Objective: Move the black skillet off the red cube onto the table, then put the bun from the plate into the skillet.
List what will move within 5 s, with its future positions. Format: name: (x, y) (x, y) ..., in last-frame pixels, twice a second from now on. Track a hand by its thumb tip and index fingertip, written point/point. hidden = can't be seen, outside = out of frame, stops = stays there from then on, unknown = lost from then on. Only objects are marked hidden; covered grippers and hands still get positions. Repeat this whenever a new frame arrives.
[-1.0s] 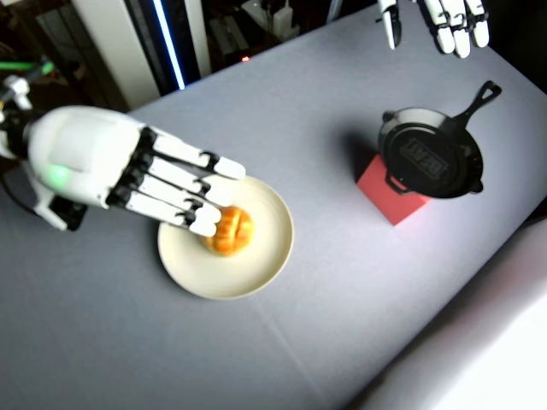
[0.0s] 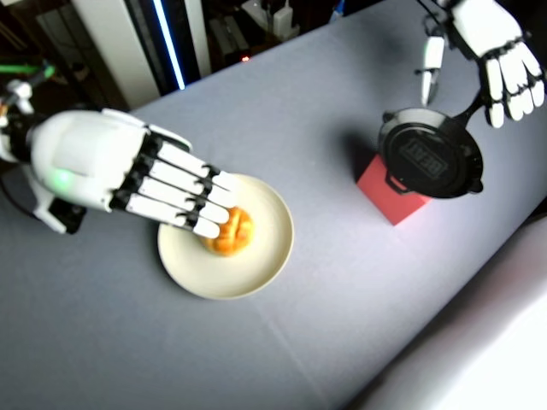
black skillet: (433, 149) (433, 149) (433, 149) (439, 143) (446, 135) (442, 117) (410, 88) (345, 69) (320, 87) (319, 102) (315, 118)
right white robot hand: (426, 104)/(497, 126) (443, 118)/(487, 151) (450, 122)/(477, 143) (448, 114)/(474, 128) (446, 103)/(472, 113) (444, 86)/(470, 94) (430, 62)/(453, 75) (382, 47)/(400, 73) (359, 57)/(373, 88) (357, 70)/(370, 100) (356, 88)/(377, 106)

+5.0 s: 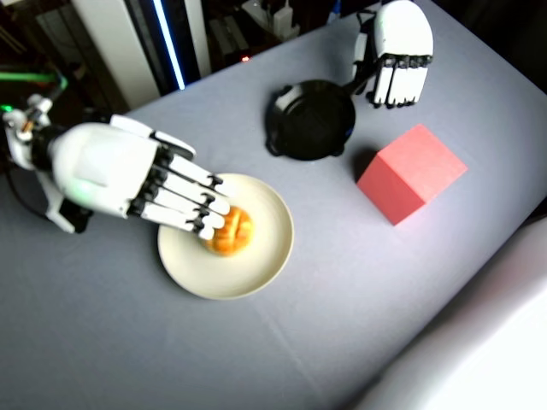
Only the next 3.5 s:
golden bun: (227, 231) (227, 231) (227, 231) (227, 231) hidden hidden (281, 128) (299, 104)
left white robot hand: (196, 155)/(234, 190) (196, 155)/(234, 190) (198, 161)/(238, 194) (211, 189)/(253, 212) (217, 203)/(252, 223) (229, 182)/(258, 193) (279, 109)/(311, 114) (298, 89)/(329, 92)
right white robot hand: (356, 88)/(377, 106) (350, 85)/(373, 108) (344, 67)/(388, 96) (346, 46)/(409, 57) (344, 45)/(406, 55) (343, 44)/(403, 57) (345, 38)/(415, 53) (373, 26)/(441, 34)

